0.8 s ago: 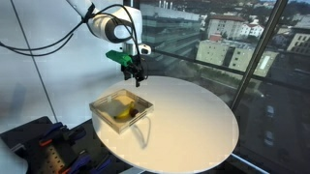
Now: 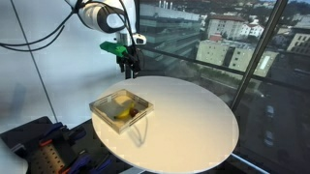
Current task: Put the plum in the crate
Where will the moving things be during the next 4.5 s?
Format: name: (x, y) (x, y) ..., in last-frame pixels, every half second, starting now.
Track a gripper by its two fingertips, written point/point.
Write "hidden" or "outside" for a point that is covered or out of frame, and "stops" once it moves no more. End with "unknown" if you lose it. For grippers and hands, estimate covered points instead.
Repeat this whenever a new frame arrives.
gripper: (134, 78)/(123, 73) (130, 75)/(119, 69) (126, 72)/(115, 66) (121, 70)/(110, 64) (117, 68)/(105, 62) (112, 66)/(101, 61) (106, 65)/(94, 59) (102, 63)/(90, 57) stops

